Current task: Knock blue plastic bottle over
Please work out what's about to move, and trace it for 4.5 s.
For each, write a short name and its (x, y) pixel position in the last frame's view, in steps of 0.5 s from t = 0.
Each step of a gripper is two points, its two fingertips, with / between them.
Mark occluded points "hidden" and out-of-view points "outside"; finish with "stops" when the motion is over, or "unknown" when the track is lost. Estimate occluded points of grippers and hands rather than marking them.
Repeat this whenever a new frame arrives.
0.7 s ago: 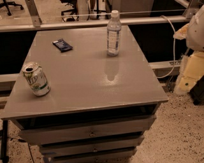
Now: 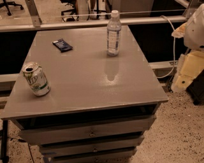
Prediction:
clear plastic water bottle: (113, 35) (113, 35) (113, 35) (113, 35) (113, 35) (108, 36) (103, 37) (95, 44) (82, 61) (76, 73)
robot gripper: (174, 89)/(172, 35) (158, 73)/(161, 26) (142, 57)/(149, 18) (129, 50)/(137, 17) (117, 47)/(126, 19) (111, 49)/(118, 23) (105, 51)/(109, 27) (101, 54)/(104, 31) (103, 57)/(107, 33) (108, 58)/(112, 32)

